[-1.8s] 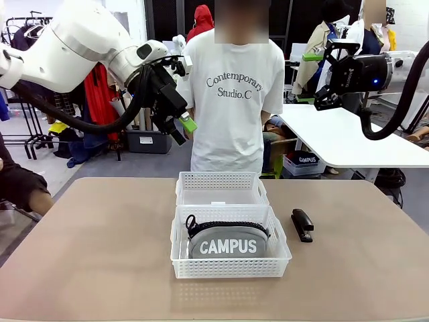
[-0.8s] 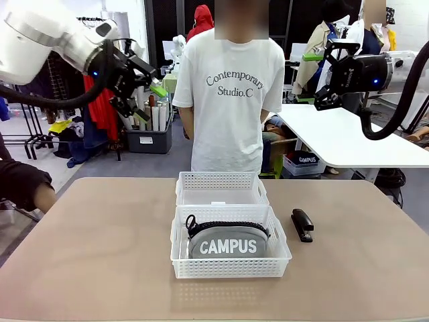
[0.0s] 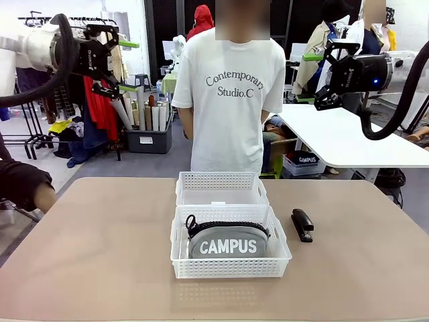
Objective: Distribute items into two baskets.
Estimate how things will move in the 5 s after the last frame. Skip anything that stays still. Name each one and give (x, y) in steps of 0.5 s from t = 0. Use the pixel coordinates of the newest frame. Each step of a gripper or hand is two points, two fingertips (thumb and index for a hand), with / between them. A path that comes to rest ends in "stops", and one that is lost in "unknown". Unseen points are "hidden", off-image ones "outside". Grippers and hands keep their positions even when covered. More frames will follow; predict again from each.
hand on the right: outside outside outside outside (294, 163)/(308, 178) (292, 165)/(303, 184) (290, 166)/(299, 188) (288, 164)/(297, 186) stops
robot's right gripper: (298, 96)/(303, 59) (298, 96)/(303, 59) (298, 96)/(303, 59) (298, 96)/(303, 59) (298, 96)/(303, 59) (298, 96)/(303, 59) (298, 96)/(303, 59) (293, 102)/(296, 65) (294, 127)/(280, 101) (319, 142)/(295, 136) (336, 161)/(310, 161)

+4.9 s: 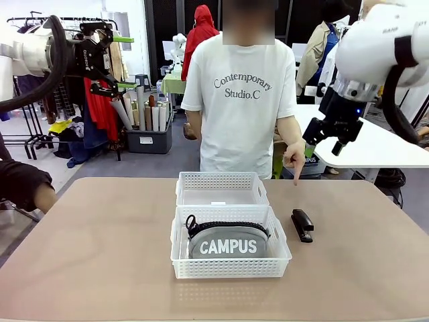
black stapler: (302, 225) (302, 225) (302, 225) (302, 225) (302, 225) (302, 225) (302, 225) (302, 226) (300, 221) (301, 200) (304, 171)
hand on the right: (287, 164)/(295, 185) (289, 164)/(297, 186) (290, 164)/(298, 185) (290, 164)/(298, 186) (289, 165)/(298, 187) (287, 167)/(295, 189) (284, 169)/(293, 190) (281, 161)/(287, 173) (276, 167)/(280, 172) (272, 175)/(275, 180) (271, 176)/(270, 180)
robot's right gripper: (334, 156)/(308, 156) (339, 176)/(313, 175) (338, 175)/(311, 174) (331, 202)/(304, 204) (328, 215)/(301, 217) (323, 221)/(297, 224) (317, 222)/(294, 225) (310, 225)/(299, 226) (308, 221)/(299, 222) (312, 199)/(302, 199) (315, 173)/(304, 173)

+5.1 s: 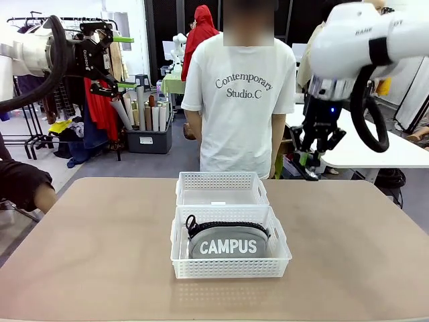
black stapler: (305, 166) (301, 140) (302, 126) (302, 122) (301, 123) (301, 123) (298, 127) (292, 134) (279, 137) (260, 140) (240, 144)
hand on the right: (270, 176)/(269, 180) (269, 175)/(267, 180) (269, 175)/(266, 180) (269, 177)/(272, 181) (251, 151)/(255, 163) (236, 138)/(239, 159) (234, 142)/(236, 165) stops
robot's right gripper: (315, 166)/(304, 166) (311, 138)/(300, 137) (312, 119)/(301, 118) (311, 121)/(300, 119) (311, 121)/(300, 119) (311, 121)/(300, 119) (311, 121)/(300, 119) (306, 126)/(295, 126) (293, 129)/(284, 131) (269, 133)/(264, 138) (247, 138)/(244, 144)

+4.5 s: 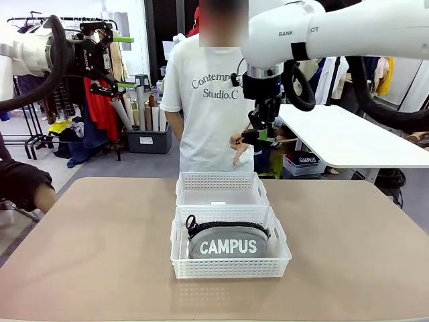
black stapler: (260, 140) (240, 144) (229, 157) (228, 160) (224, 168) (219, 181) (218, 188) (218, 192) (219, 195) stops
hand on the right: (231, 142)/(234, 165) (232, 142)/(235, 165) (233, 142)/(236, 166) (234, 143)/(236, 167) (234, 145)/(236, 168) (236, 147)/(236, 169) (238, 147)/(239, 168) (248, 159)/(250, 172) (257, 171)/(259, 177) outside outside
robot's right gripper: (269, 133)/(264, 138) (247, 138)/(244, 144) (237, 151)/(234, 157) (237, 151)/(234, 157) (231, 163)/(229, 169) (226, 176)/(224, 181) (225, 183)/(225, 188) (225, 187)/(224, 193) (225, 188)/(225, 193) (226, 183)/(225, 194) (227, 177)/(225, 192)

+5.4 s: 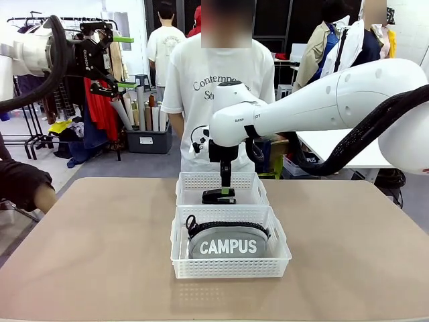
robot's right gripper: (226, 177)/(225, 192) (226, 177)/(225, 192) (226, 177)/(225, 192) (224, 168)/(221, 181) (230, 147)/(219, 153) (245, 124)/(231, 117) (257, 119)/(242, 110) (255, 121)/(241, 111) (270, 91)/(258, 62) (293, 69)/(288, 32) (313, 83)/(312, 48)

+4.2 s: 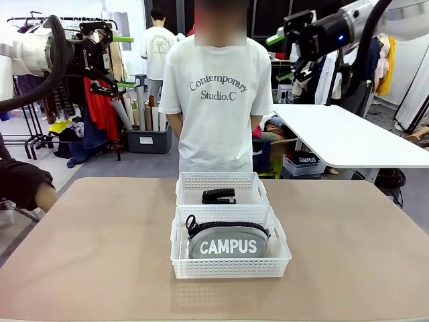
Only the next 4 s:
robot's right gripper: (279, 76)/(270, 41) (302, 76)/(300, 39) (314, 81)/(314, 46) (314, 73)/(318, 35) stops

